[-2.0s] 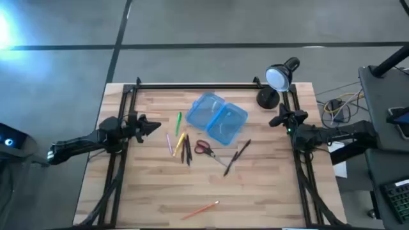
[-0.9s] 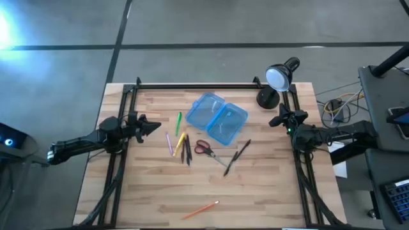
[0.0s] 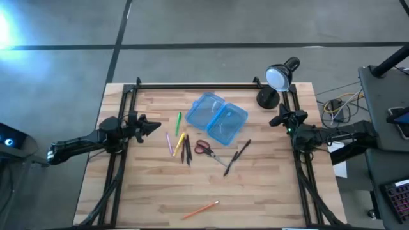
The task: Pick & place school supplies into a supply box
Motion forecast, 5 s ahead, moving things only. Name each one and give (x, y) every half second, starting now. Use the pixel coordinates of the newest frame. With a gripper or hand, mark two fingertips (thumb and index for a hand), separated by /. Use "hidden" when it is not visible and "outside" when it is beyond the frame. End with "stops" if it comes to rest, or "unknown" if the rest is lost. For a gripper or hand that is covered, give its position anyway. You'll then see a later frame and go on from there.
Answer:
robot's right gripper: (280, 104)/(280, 104) (276, 105)/(276, 105) (266, 100)/(266, 100) (250, 105)/(250, 105) (239, 114)/(240, 114) (236, 143)/(246, 144) (239, 150)/(248, 153) (240, 148)/(248, 151) (219, 145)/(225, 140) (198, 147)/(202, 141) (197, 149)/(200, 143)

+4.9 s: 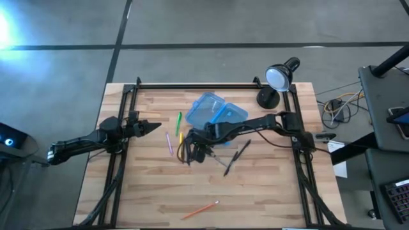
red-handled scissors: (209, 152) (209, 152) (207, 151) (205, 150) (204, 143) (221, 120) (228, 125) stops
robot's left gripper: (162, 125)/(162, 125) (162, 125)/(162, 125) (162, 125)/(162, 125) (162, 125)/(162, 125) (162, 125)/(162, 125) (162, 125)/(162, 125) (162, 125)/(162, 125) (162, 125)/(162, 125) (161, 121)/(161, 121) (161, 110)/(161, 110) (170, 116)/(170, 116)
robot's right gripper: (196, 148)/(199, 142) (200, 149)/(203, 143) (199, 150)/(202, 144) (201, 147)/(202, 145) (193, 128)/(195, 126) (223, 105)/(225, 105) (229, 111)/(231, 111) (227, 109)/(235, 108) (233, 96)/(243, 93) (237, 102)/(246, 97) (237, 110)/(245, 104)

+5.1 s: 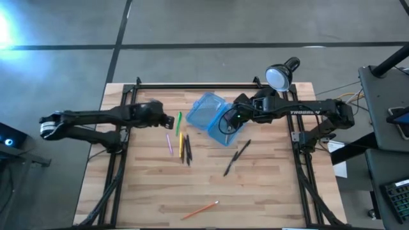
green highlighter: (178, 124) (178, 124) (178, 124) (178, 124) (178, 124) (177, 124) (184, 124) (205, 123) (227, 125) (236, 127) (236, 127)
robot's left gripper: (170, 118)/(170, 118) (165, 121)/(168, 122) (168, 113)/(172, 114) (176, 115)/(180, 116) (177, 120)/(181, 121) (177, 122)/(180, 123) (174, 121)/(175, 122) (201, 111)/(201, 111) (222, 114)/(222, 114) (198, 107)/(198, 107) (167, 136)/(167, 137)
robot's right gripper: (238, 111)/(245, 104) (233, 113)/(240, 108) (234, 112)/(241, 108) (234, 114)/(241, 109) (235, 114)/(242, 110) (235, 114)/(242, 110) (241, 106)/(249, 103) (250, 101)/(258, 98) (256, 106)/(264, 103) (255, 110)/(263, 106) (251, 113)/(258, 109)

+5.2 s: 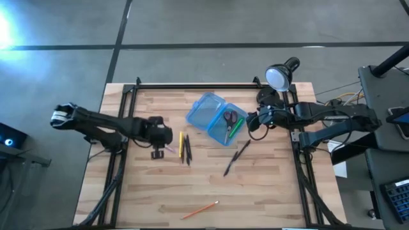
purple highlighter: (164, 146) (164, 146) (164, 146) (164, 146) (164, 146) (164, 146) (178, 138) (200, 124) (221, 122) (224, 123) (224, 124)
robot's left gripper: (167, 138)/(167, 142) (168, 132)/(169, 136) (169, 138)/(169, 142) (167, 144)/(166, 148) (167, 144)/(166, 147) (166, 146)/(166, 148) (174, 147)/(174, 147) (208, 118)/(208, 118) (224, 120)/(224, 120) (219, 113)/(222, 115) (205, 116)/(208, 119)
robot's right gripper: (249, 114)/(256, 110) (242, 122)/(249, 118) (240, 121)/(247, 116) (240, 121)/(247, 116) (240, 121)/(248, 116) (240, 121)/(248, 117) (243, 111)/(250, 108) (254, 99)/(260, 98) (258, 101)/(264, 100) (256, 112)/(261, 109) (251, 145)/(251, 138)

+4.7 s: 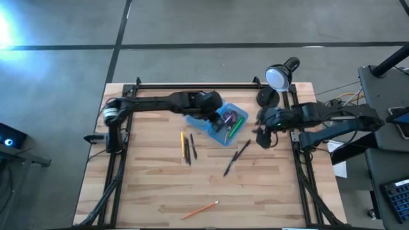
black pen: (242, 150) (242, 150) (242, 150) (242, 150) (242, 150) (241, 144) (232, 131) (228, 126) stops
robot's left gripper: (216, 113)/(219, 116) (198, 124)/(202, 127) (190, 132)/(193, 134) (185, 124)/(188, 126) (185, 122)/(188, 124) (185, 122)/(188, 124) (186, 122)/(189, 124) (178, 127)/(181, 128) (180, 138)/(184, 139) (176, 134)/(179, 135) (178, 136)/(184, 135)
robot's right gripper: (252, 132)/(255, 125) (250, 150)/(248, 144) (246, 155)/(242, 149) (246, 156)/(242, 148) (244, 152)/(243, 149) (241, 141)/(241, 140) (231, 121)/(230, 120) (229, 121)/(227, 116) (238, 120)/(241, 111) (235, 116)/(240, 109) (240, 118)/(246, 110)

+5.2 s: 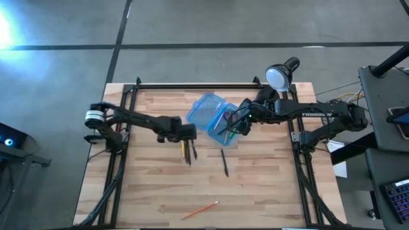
yellow highlighter: (183, 145) (182, 145) (176, 149) (176, 148) (183, 136) (214, 114) (224, 111) (213, 100) stops
human hand: outside outside outside outside outside outside outside outside (196, 221)/(187, 217) (193, 225)/(184, 220) (190, 229)/(182, 223)
robot's left gripper: (181, 137)/(186, 136) (180, 138)/(185, 138) (175, 144)/(180, 144) (174, 146)/(176, 146) (183, 129)/(184, 129) (222, 105)/(222, 105) (228, 112)/(228, 112) (217, 88)/(217, 88) (212, 90)/(212, 92) (213, 72)/(215, 75) (209, 82)/(211, 87)
robot's right gripper: (240, 117)/(245, 110) (240, 118)/(246, 110) (240, 118)/(246, 110) (240, 118)/(246, 110) (245, 105)/(252, 99) (254, 96)/(262, 90) (261, 94)/(269, 88) (257, 100)/(264, 94) (261, 106)/(267, 100) stops

